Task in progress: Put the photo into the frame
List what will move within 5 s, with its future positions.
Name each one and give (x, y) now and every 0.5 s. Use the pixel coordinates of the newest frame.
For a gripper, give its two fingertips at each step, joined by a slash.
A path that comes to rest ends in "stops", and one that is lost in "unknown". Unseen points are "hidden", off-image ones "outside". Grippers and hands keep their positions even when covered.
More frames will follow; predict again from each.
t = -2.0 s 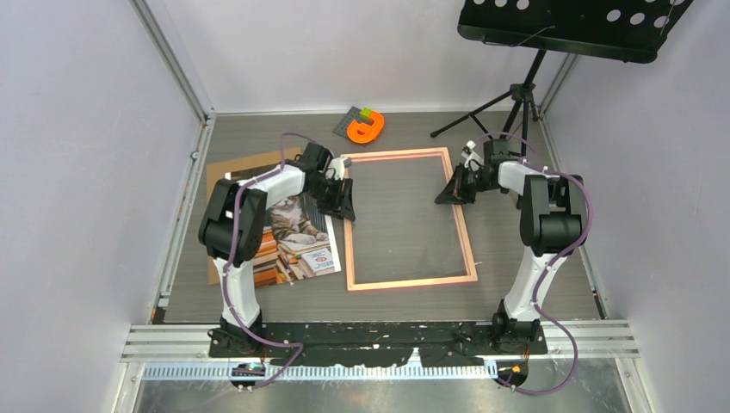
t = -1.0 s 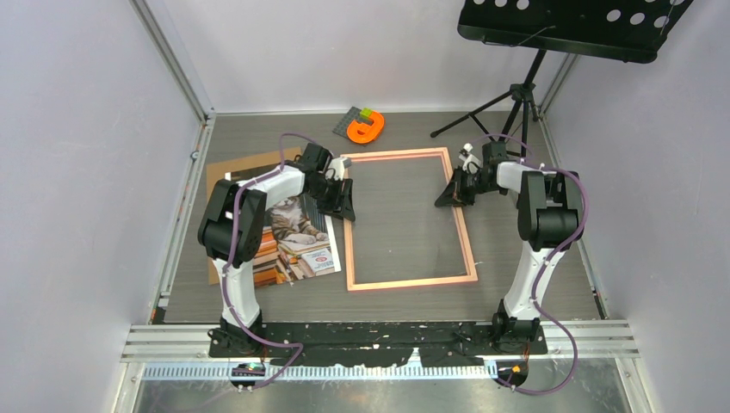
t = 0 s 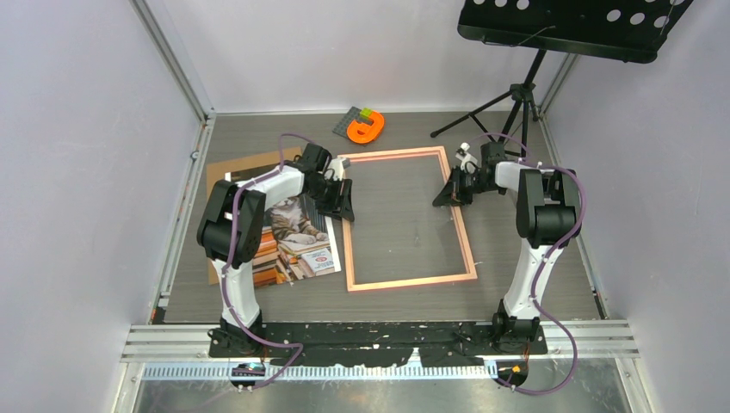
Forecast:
robot's left gripper: (343, 219)/(354, 219) (341, 219)/(355, 220) (336, 219)/(352, 220) (331, 217)/(349, 219) (336, 206)/(355, 209) (374, 201)/(392, 206) (388, 213)/(406, 218) (399, 209)/(417, 214) (407, 213)/(424, 216) stops

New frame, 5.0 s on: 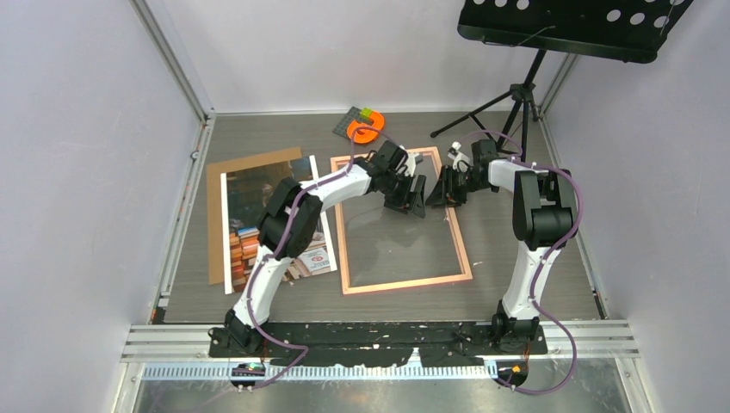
pink wooden picture frame: (396, 219) (396, 219) (396, 219) (396, 219) (396, 219) (396, 219) (396, 219) (401, 220) (410, 221) (416, 222) (416, 222)
clear glazing sheet: (396, 219) (396, 219) (396, 219) (396, 219) (396, 219) (396, 219) (396, 219) (401, 220) (410, 221) (416, 222) (416, 222)
robot's left gripper: (408, 213)/(425, 216) (406, 215)/(422, 218) (405, 216)/(421, 218) (404, 216)/(421, 219) (404, 216)/(421, 219) (393, 209)/(414, 215) (327, 194)/(350, 202) (259, 200)/(285, 203) (225, 229)/(251, 226) (221, 239)/(246, 235) (227, 249)/(250, 244)
robot's right gripper: (427, 204)/(433, 206) (427, 203)/(435, 206) (430, 204)/(440, 206) (437, 199)/(448, 201) (441, 191)/(453, 192) (447, 196)/(460, 195) (444, 204)/(456, 202) (450, 206)/(455, 206) (470, 213)/(474, 213) (448, 200)/(471, 196) (358, 192)/(377, 181)

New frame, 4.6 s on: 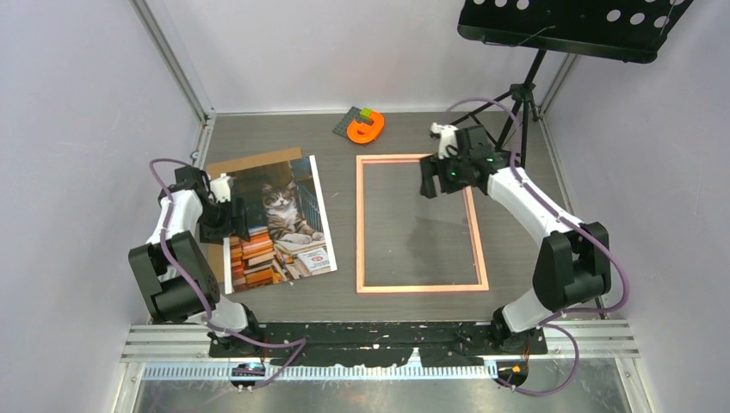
cat photo with white back: (275, 222) (275, 222) (275, 222) (275, 222) (275, 222) (276, 222) (277, 221) (283, 222) (294, 212) (301, 208) (304, 209)
robot's left gripper: (225, 243)/(249, 239) (228, 251)/(250, 245) (221, 248)/(243, 241) (224, 253)/(244, 246) (225, 253)/(244, 245) (227, 252)/(246, 245) (229, 251)/(247, 244) (231, 248)/(248, 241) (250, 206)/(269, 198) (317, 160)/(333, 148) (324, 163)/(339, 148)
robot's right gripper: (421, 192)/(444, 185) (342, 202)/(359, 191) (324, 209)/(340, 203) (314, 208)/(327, 205) (310, 208)/(320, 209) (318, 209)/(325, 208) (321, 208)/(325, 207) (330, 207)/(331, 207) (334, 187)/(334, 186) (335, 186)/(336, 186) (342, 188)/(343, 188)

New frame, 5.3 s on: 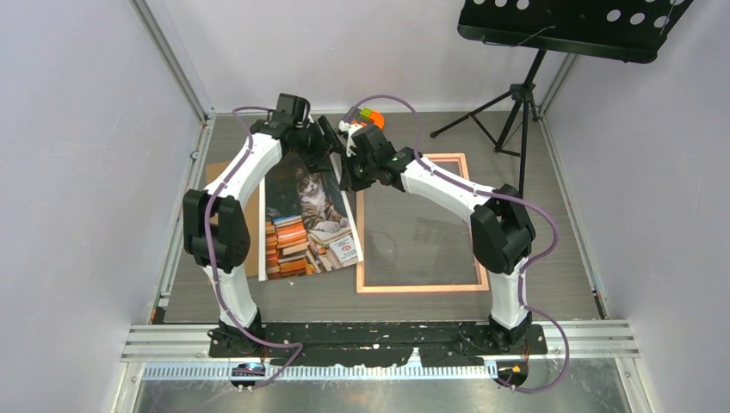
cat photo with white back: (307, 209) (312, 206) (315, 208) (317, 208) (318, 205) (332, 190) (365, 165) (415, 170) (411, 213) (400, 226) (391, 224)
robot's left gripper: (333, 166)/(348, 153) (335, 166)/(345, 157) (341, 167)/(344, 164) (344, 167)/(345, 167) (345, 167)/(345, 166) (347, 152)/(348, 152) (373, 122)/(373, 122) (410, 127)/(410, 127) (386, 171)/(386, 170) (367, 181)/(367, 180) (354, 179)/(354, 179)
robot's right gripper: (341, 188)/(342, 187) (342, 184)/(343, 183) (344, 185)/(345, 185) (343, 187)/(345, 186) (334, 191)/(353, 180) (365, 158)/(389, 149) (412, 160)/(435, 155) (473, 137)/(499, 139) (487, 142)/(514, 145) (483, 148)/(509, 150) (481, 157)/(506, 161)

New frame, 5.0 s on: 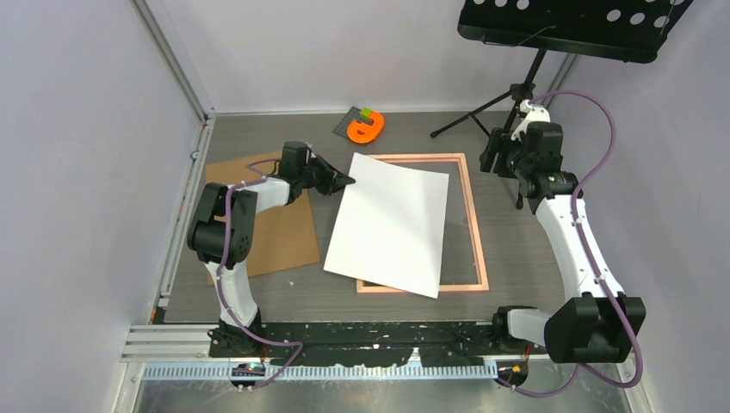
robot's left gripper: (354, 180)/(354, 180) (354, 169)/(354, 169) (349, 163)/(349, 162) (355, 172)/(355, 171) (358, 176)/(360, 171) (367, 185)/(369, 182) (373, 194)/(373, 194) (368, 183)/(368, 183) (365, 186)/(365, 186) (354, 179)/(355, 178) (360, 185)/(360, 184)
robot's right gripper: (481, 158)/(506, 161) (471, 163)/(495, 165) (466, 170)/(489, 170) stops

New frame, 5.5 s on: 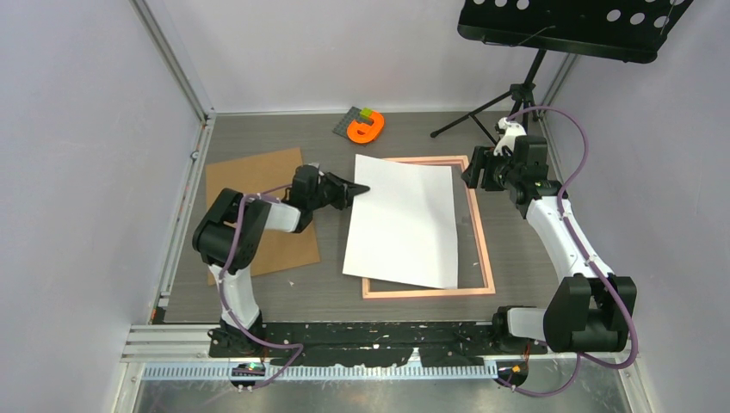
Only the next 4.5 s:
cat photo with white back: (403, 221) (406, 221) (407, 223) (406, 226) (412, 224) (418, 222) stops
robot's left gripper: (368, 189)/(368, 187) (375, 185)/(376, 180) (375, 207)/(380, 199) (376, 215)/(377, 214) (383, 207)/(383, 207) stops

